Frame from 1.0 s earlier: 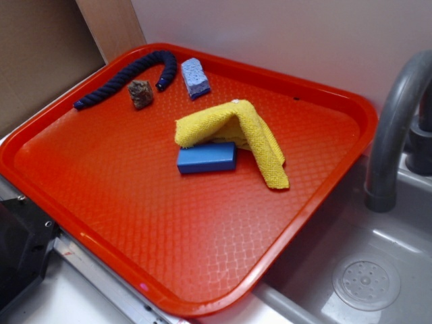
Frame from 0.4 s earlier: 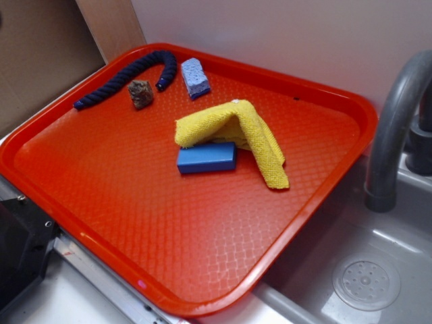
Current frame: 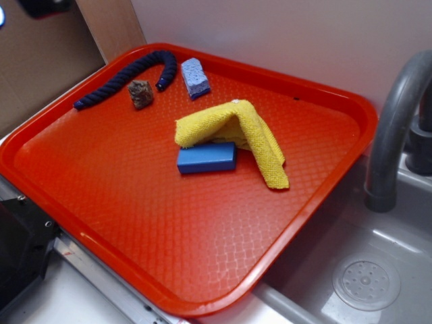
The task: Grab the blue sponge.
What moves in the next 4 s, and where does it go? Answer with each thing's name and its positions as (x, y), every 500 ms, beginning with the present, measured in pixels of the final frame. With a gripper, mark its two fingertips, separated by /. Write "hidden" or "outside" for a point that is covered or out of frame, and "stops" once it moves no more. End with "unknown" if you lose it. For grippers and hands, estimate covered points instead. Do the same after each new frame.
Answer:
light blue sponge: (196, 79) (196, 79) (196, 79) (195, 79) (194, 78) (194, 78) (188, 79) (166, 74) (129, 33)
robot's right gripper: (3, 19)/(57, 4) (85, 40)/(137, 22) (132, 59)/(179, 46) (158, 60)/(203, 51) (168, 76)/(211, 69) (181, 84)/(222, 76) (186, 86)/(215, 81) (157, 68)/(189, 65) (123, 34)/(155, 34)

